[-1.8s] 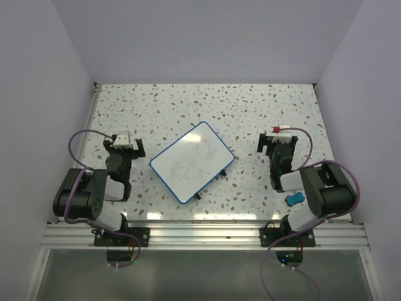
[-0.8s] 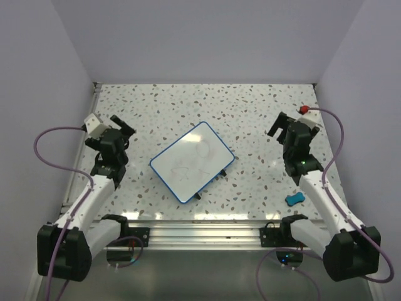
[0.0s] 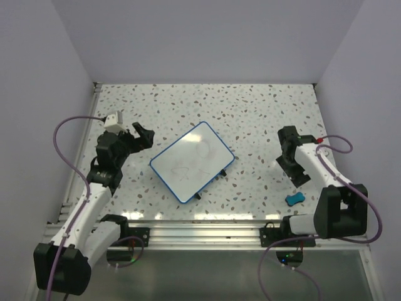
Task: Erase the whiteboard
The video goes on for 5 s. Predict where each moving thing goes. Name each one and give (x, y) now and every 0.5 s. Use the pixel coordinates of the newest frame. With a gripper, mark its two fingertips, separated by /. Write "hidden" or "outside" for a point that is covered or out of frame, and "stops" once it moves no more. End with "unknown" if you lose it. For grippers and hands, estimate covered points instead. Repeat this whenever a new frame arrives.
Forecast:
blue bone-shaped eraser: (295, 199) (295, 199) (295, 198) (293, 197) (289, 187) (284, 176) (284, 176) (284, 176) (283, 176) stops
robot's left gripper: (133, 135)/(152, 131) (141, 132)/(159, 130) (144, 129)/(162, 128) (145, 128)/(163, 127) (145, 131)/(162, 129) (144, 132)/(161, 131) (147, 134)/(164, 134) (150, 135)/(166, 137) (152, 135)/(167, 138) stops
robot's right gripper: (286, 169)/(298, 186) (298, 186)/(306, 204) (296, 187)/(304, 202) (297, 188)/(301, 196) (295, 178)/(297, 181) (272, 156)/(289, 165) (274, 155)/(293, 162) (270, 163)/(290, 169) (272, 172)/(288, 177) (276, 175)/(286, 179) (277, 176)/(284, 179)

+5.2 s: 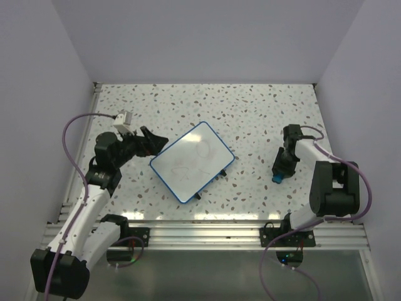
blue bone-shaped eraser: (279, 175) (262, 165) (238, 155) (219, 155) (208, 157) (198, 161) (195, 162) (193, 163) (193, 162) (187, 165) (184, 170)
robot's left gripper: (151, 138)/(167, 138) (138, 147)/(155, 143) (142, 166)/(154, 161) (150, 175)/(159, 170) (157, 175)/(163, 173) (162, 170)/(164, 170) stops
robot's right gripper: (275, 175)/(281, 177) (258, 163)/(264, 165) (235, 157)/(240, 158) (216, 156)/(221, 155) (205, 159)/(210, 157) (195, 165)/(200, 163) (192, 165)/(197, 162) (192, 165)/(197, 162) (193, 165)/(197, 162) (188, 166)/(193, 163) (184, 173)/(189, 169)

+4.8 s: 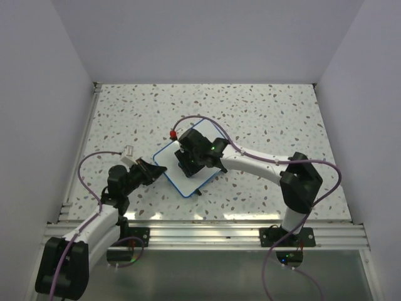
blue bone-shaped eraser: (185, 169) (180, 171) (183, 170) (192, 162) (185, 166) (176, 167) (187, 151) (181, 161) (186, 176) (179, 174) (176, 167)
robot's right gripper: (186, 171)/(190, 167) (180, 173)/(185, 169) (181, 171)/(185, 167) (194, 159)/(199, 156) (181, 168)/(186, 165) (174, 167)/(178, 163) (186, 150)/(191, 147) (179, 159)/(183, 156) (185, 178)/(189, 175) (178, 176)/(183, 172) (172, 165)/(177, 161)

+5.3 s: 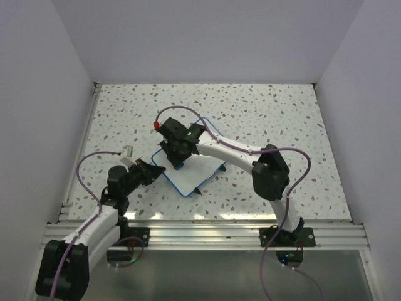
blue bone-shaped eraser: (176, 162) (192, 149) (197, 154) (203, 159) (208, 159) (204, 168) (205, 166) (210, 151) (202, 147) (196, 150) (208, 141)
robot's right gripper: (175, 162)/(180, 159) (190, 149)/(195, 146) (183, 170)/(188, 166) (197, 170)/(202, 167) (210, 156)/(215, 154) (198, 171)/(203, 168) (202, 169)/(207, 166) (210, 150)/(215, 148) (201, 143)/(206, 141) (187, 157)/(191, 154) (207, 139)/(212, 138)

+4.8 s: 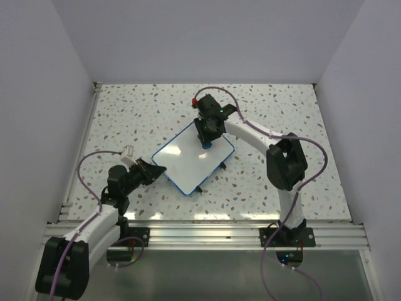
blue bone-shaped eraser: (206, 143) (205, 142) (205, 141) (209, 136) (206, 136) (207, 149) (221, 144) (202, 157) (203, 157) (214, 147) (185, 164)
robot's right gripper: (203, 143)/(208, 141) (206, 140)/(211, 138) (195, 152)/(199, 149) (208, 137)/(213, 135) (203, 135)/(208, 133) (204, 151)/(209, 148) (219, 145)/(224, 143) (203, 154)/(208, 152) (202, 157)/(207, 155) (214, 146)/(219, 145) (182, 165)/(187, 161)

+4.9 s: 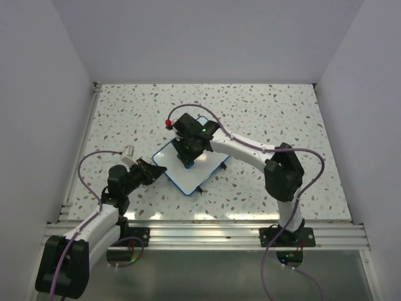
blue bone-shaped eraser: (186, 161) (183, 177) (188, 171) (197, 153) (199, 154) (202, 155) (213, 148) (211, 150) (211, 154) stops
robot's right gripper: (185, 162)/(189, 158) (187, 182)/(191, 178) (174, 171)/(178, 167) (185, 151)/(189, 148) (199, 154)/(204, 151) (183, 171)/(187, 167) (211, 148)/(216, 146) (220, 143)/(225, 142) (198, 165)/(203, 162) (203, 168)/(208, 166) (199, 156)/(204, 154)

